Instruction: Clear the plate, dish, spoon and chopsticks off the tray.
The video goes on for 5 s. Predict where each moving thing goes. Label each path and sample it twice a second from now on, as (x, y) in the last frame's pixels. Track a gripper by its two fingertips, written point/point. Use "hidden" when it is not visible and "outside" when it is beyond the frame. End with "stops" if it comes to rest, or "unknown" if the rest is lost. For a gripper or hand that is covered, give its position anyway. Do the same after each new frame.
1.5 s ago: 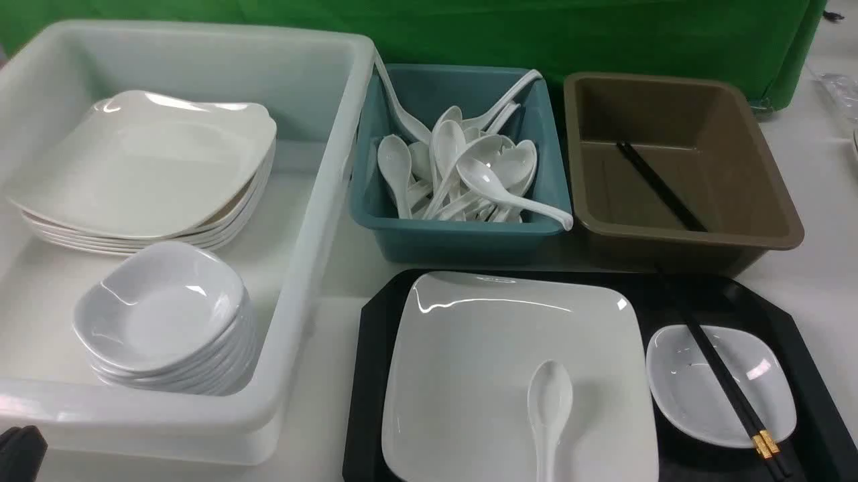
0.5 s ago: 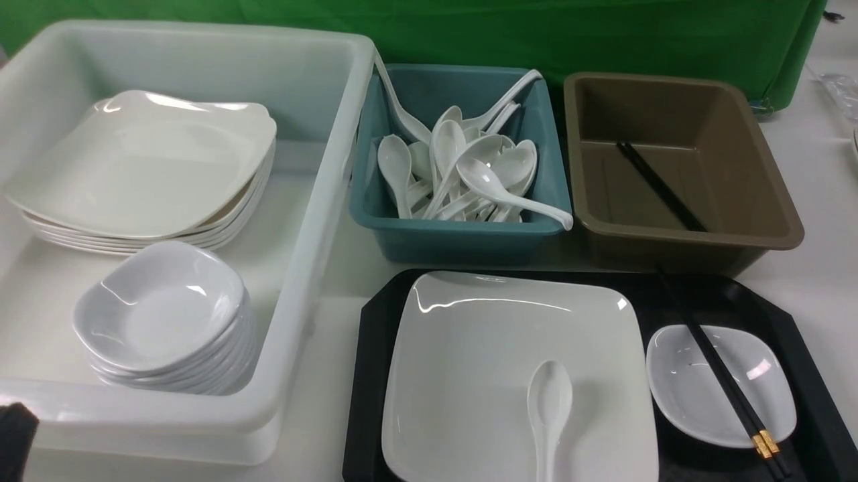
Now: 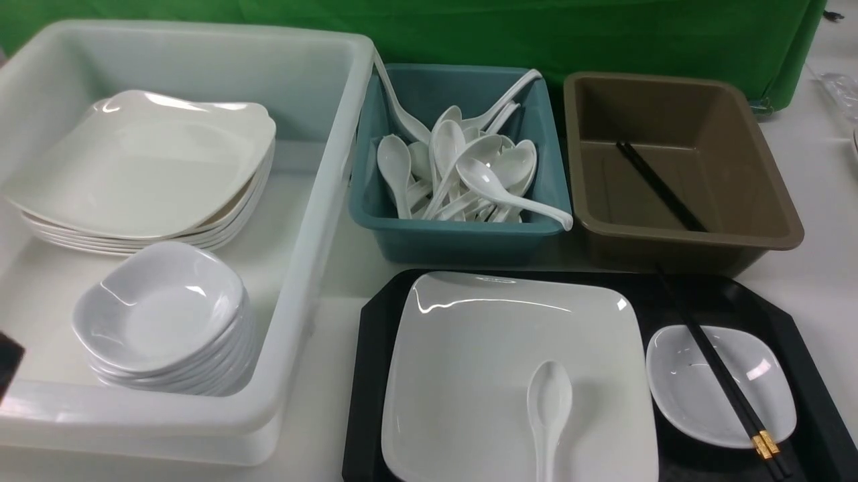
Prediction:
black chopsticks with gold bands: (725, 378) (725, 378) (725, 378) (725, 378) (725, 378) (725, 378) (732, 379) (711, 217) (660, 132) (650, 177) (656, 185)
robot's left gripper: outside (194, 289)/(196, 290) (221, 281)/(223, 281) (327, 357)/(329, 358) (344, 412)/(346, 415) (343, 411)/(344, 414) (342, 411)/(344, 414) (336, 359)/(338, 361) (319, 273)/(321, 275) (321, 295)/(323, 297) (322, 298)/(323, 300)
robot's right gripper: outside outside outside outside (760, 381)/(807, 368) (701, 405)/(747, 393) (721, 410)/(734, 405) (696, 247)/(710, 242) (655, 123)/(677, 126) (710, 162)/(736, 156) (694, 447)/(718, 408)

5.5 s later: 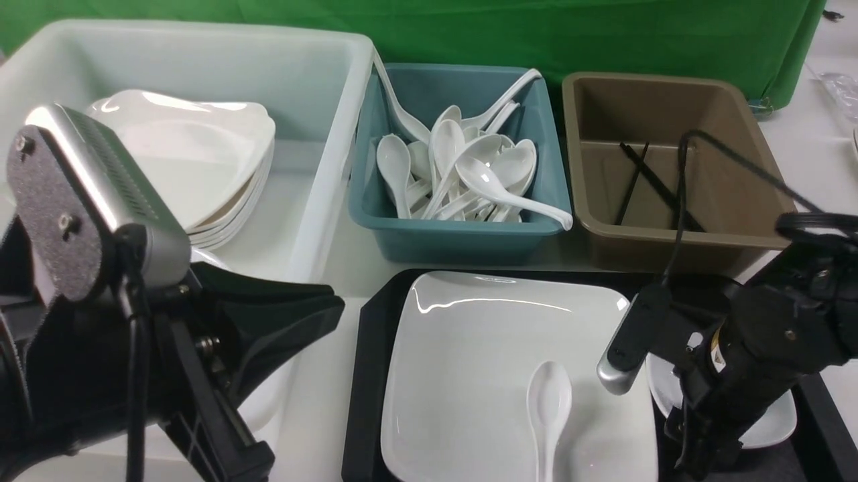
small white dish: (721, 384) (725, 374) (665, 280) hidden hidden (157, 301) stops
robot's left gripper: (325, 306)/(327, 309) (329, 325)/(331, 328) (237, 312)/(239, 314) outside outside outside (203, 412)/(205, 414) (496, 450)/(499, 452) (529, 442)/(576, 474) (542, 460)/(553, 467) (538, 178)/(543, 181)
robot's right gripper: (683, 445)/(702, 397) (690, 439)/(698, 416) (632, 314)/(636, 307) (144, 278)/(144, 267) (150, 349)/(149, 325) (290, 298)/(300, 240) (634, 306)/(643, 294) outside outside outside outside

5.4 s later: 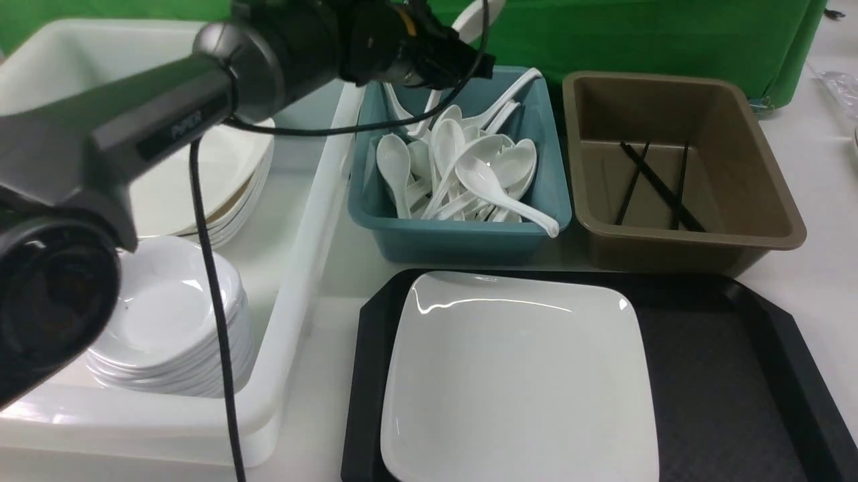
white soup spoon: (461, 48) (451, 83) (442, 119) (432, 154) stops
white square plate: (520, 382) (520, 382) (520, 382) (520, 382) (518, 379) (509, 389) (528, 430) (553, 386) (425, 238) (220, 140) (141, 135)
black tray: (598, 386) (598, 386) (598, 386) (598, 386) (597, 384) (583, 385) stops
robot's left gripper: (448, 65)/(455, 67) (402, 88)/(449, 101) (423, 393)/(422, 399) (414, 430)/outside (414, 436)/outside (407, 480)/outside outside (438, 433)/(436, 442) (326, 288)/(325, 297) (125, 157)/(127, 165) (63, 130)/(66, 135)
robot's right gripper: outside outside outside outside outside outside outside outside outside (830, 169)/(833, 167) (722, 219)/(725, 217)

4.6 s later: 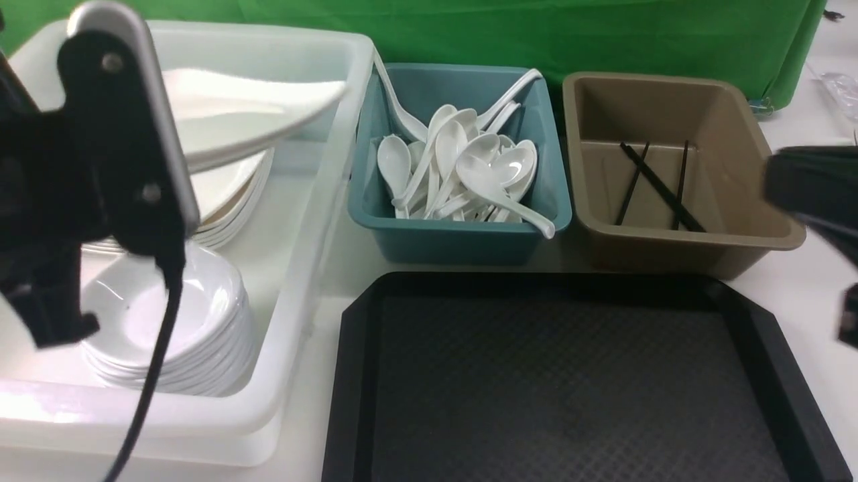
white square plate: (177, 123) (132, 138) (128, 153) (137, 153) stops
robot's left gripper: (110, 153)/(112, 161) (75, 138)/(78, 144) (136, 178)/(137, 182) (144, 171)/(152, 198) (95, 92)/(156, 158) (77, 89)/(135, 122) (94, 286)/(108, 297) (102, 325)/(117, 339) (95, 326)/(112, 342) (98, 331)/(117, 348) (97, 331)/(119, 350)
robot's right gripper: (782, 172)/(785, 170) (727, 231)/(730, 229) (731, 245)/(734, 243) (734, 252)/(736, 249) (731, 255)/(734, 253) (761, 288)/(765, 285) (758, 296)/(774, 286) (785, 274)/(805, 266) outside outside outside

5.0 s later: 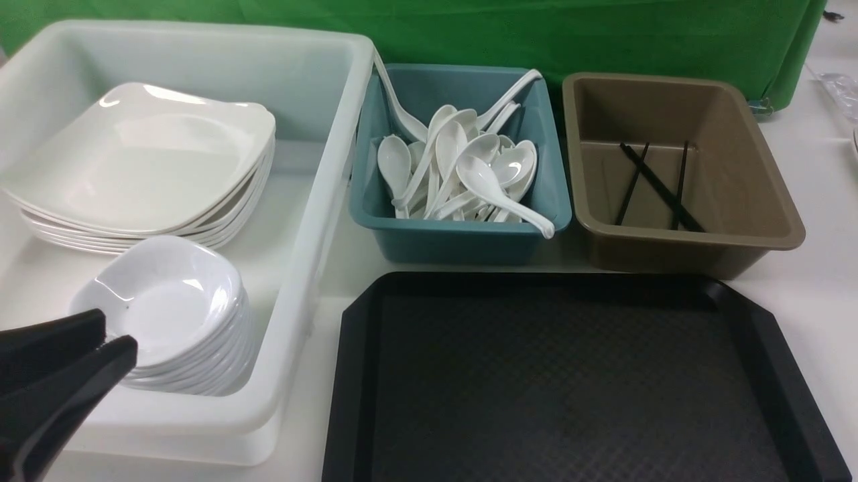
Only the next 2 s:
robot's left gripper: (97, 331)/(119, 350) outside (22, 449)/(24, 449) stops

